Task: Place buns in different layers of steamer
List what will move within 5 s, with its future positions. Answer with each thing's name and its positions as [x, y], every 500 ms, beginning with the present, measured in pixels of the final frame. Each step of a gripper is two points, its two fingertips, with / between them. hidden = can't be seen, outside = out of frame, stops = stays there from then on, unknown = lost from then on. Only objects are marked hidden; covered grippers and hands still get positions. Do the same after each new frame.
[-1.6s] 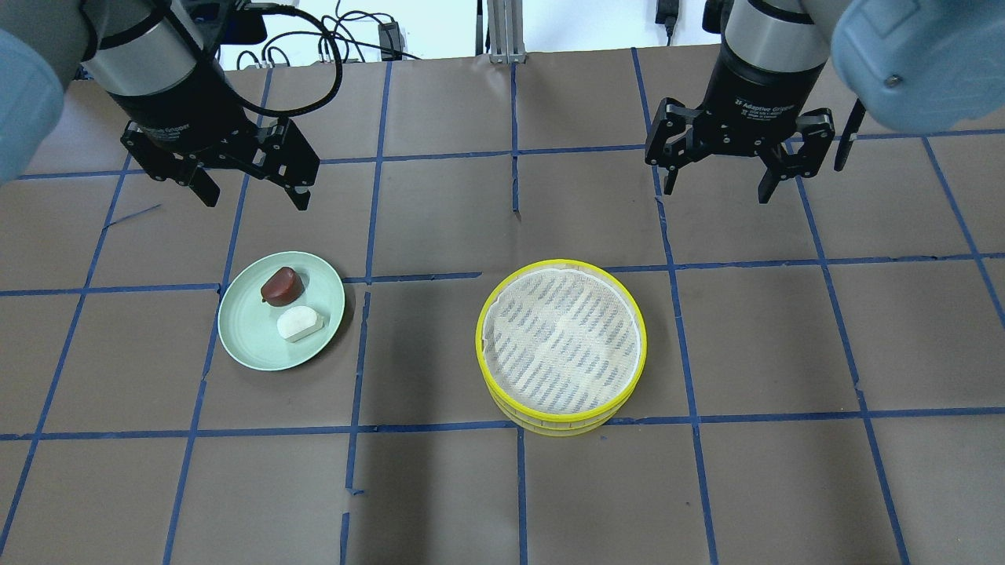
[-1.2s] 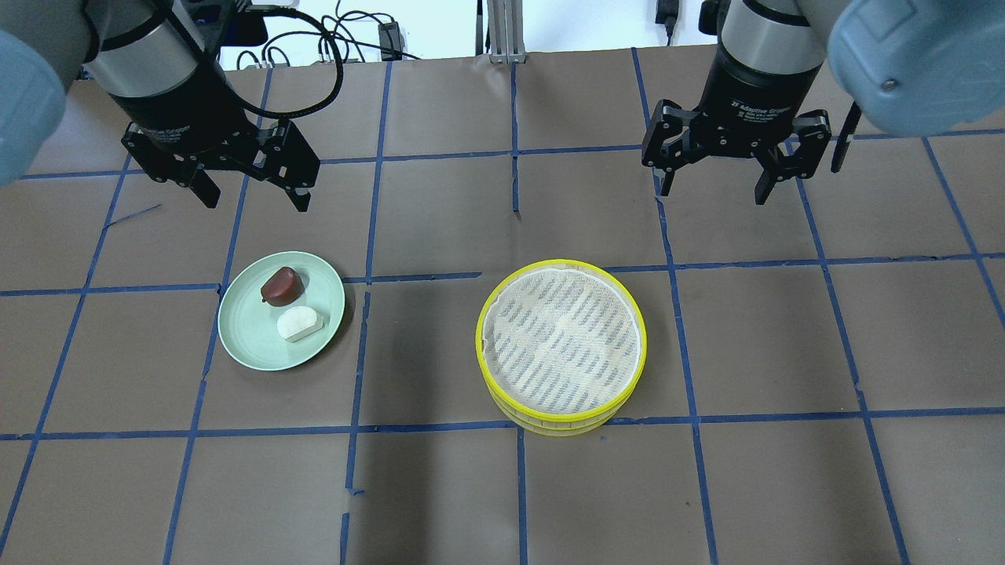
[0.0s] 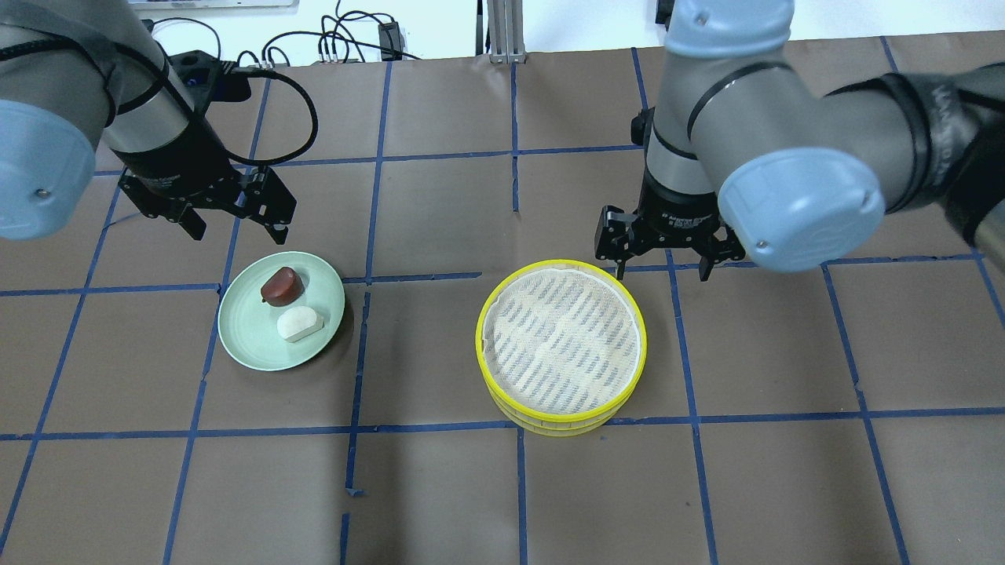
yellow-rimmed steamer layer with cloth liner: [561, 342] [561, 342] [561, 342] [564, 339] [597, 311] [630, 282] [669, 255] [734, 237] [757, 236] stops
yellow-rimmed slatted steamer layer: [559, 358] [559, 358] [559, 358] [560, 358] [567, 358] [574, 358] stops
robot's left gripper: [206, 236]/[282, 240] [207, 258]/[276, 260] [213, 264]/[280, 266] [212, 263]/[279, 265] [212, 261]/[279, 263] [214, 261]/[280, 262] [225, 259]/[286, 261] [238, 255]/[293, 248] [258, 302]/[310, 284] [281, 321]/[325, 296] [293, 326]/[321, 309]
robot's right gripper: [624, 271]/[701, 273] [616, 329]/[686, 328] [619, 338]/[679, 336] [635, 342]/[662, 341] [660, 339]/[666, 339] [676, 309]/[682, 309] [767, 246]/[774, 245] [841, 229]/[849, 229] [859, 233]/[867, 233] [862, 235]/[870, 235] [868, 232]/[876, 232]

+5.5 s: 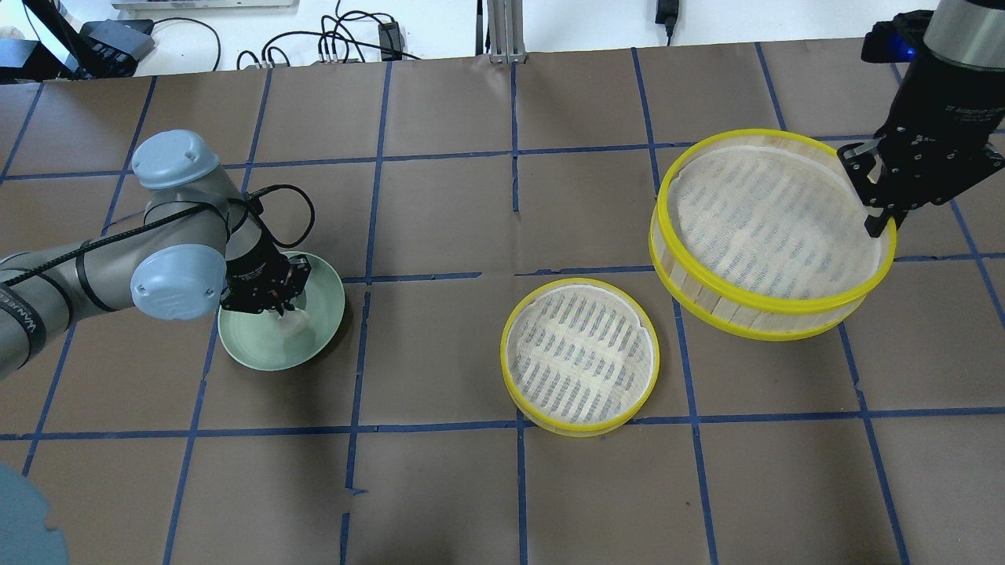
yellow-rimmed steamer layer with cloth liner: [773, 234] [773, 234] [773, 234] [771, 234] [759, 238] [690, 268] [608, 307] [591, 325] [588, 331] [587, 334] [585, 339]
white bun: [292, 320] [359, 293] [514, 329] [554, 349] [553, 357] hidden hidden hidden hidden hidden hidden
robot's left gripper: [289, 314]/[294, 312] [359, 278]/[363, 277] [508, 317]/[513, 315] [550, 344]/[570, 339] [458, 300]/[513, 284] [325, 252]/[379, 244] [258, 238]/[310, 236] [247, 239]/[299, 238] stops
robot's right gripper: [875, 231]/[883, 231] [876, 232]/[884, 232] [876, 232]/[884, 232] [876, 231]/[884, 231] [863, 237]/[871, 237] [778, 266]/[786, 267] [689, 317]/[696, 318] [671, 341]/[677, 342] [669, 345]/[674, 346] [666, 348]/[672, 348] [661, 353]/[667, 353]

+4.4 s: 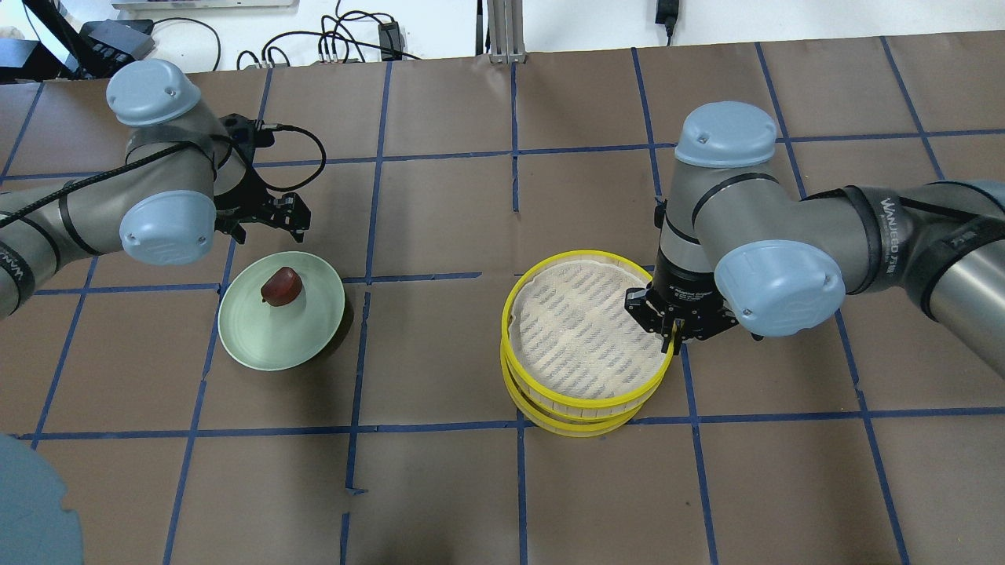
brown bun: [281, 287] [281, 287] [281, 287] [281, 287] [281, 287] [281, 287] [281, 287] [281, 290] [269, 275] [343, 267] [456, 282]
robot's left gripper: [247, 240]/[300, 238] [247, 240]/[300, 238] [248, 240]/[301, 238] [246, 235]/[299, 234] [230, 212]/[288, 214] [233, 228]/[291, 228] [266, 279]/[316, 280] [272, 289]/[312, 291] [270, 280]/[279, 280] [311, 252]/[317, 253] [494, 275]/[500, 275]
robot's right gripper: [668, 346]/[674, 347] [661, 352]/[667, 353] [661, 354]/[669, 355] [648, 331]/[687, 335] [673, 271]/[749, 275] [719, 199]/[808, 200] [721, 152]/[810, 152] [724, 149]/[813, 150] [723, 150]/[812, 151] [723, 151]/[812, 152] [739, 148]/[829, 150]

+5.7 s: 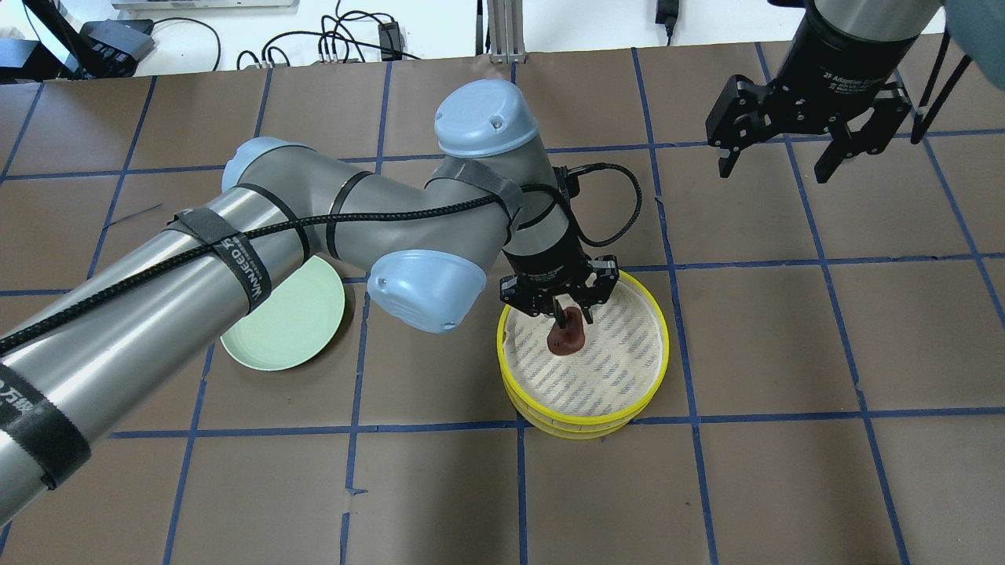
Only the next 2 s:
brown bun: [565, 333] [587, 349] stops
robot's left gripper: [572, 321]/[585, 319] [503, 295]/[569, 286] [341, 230]/[416, 219] [241, 195]/[322, 196] [185, 175]/[270, 172]

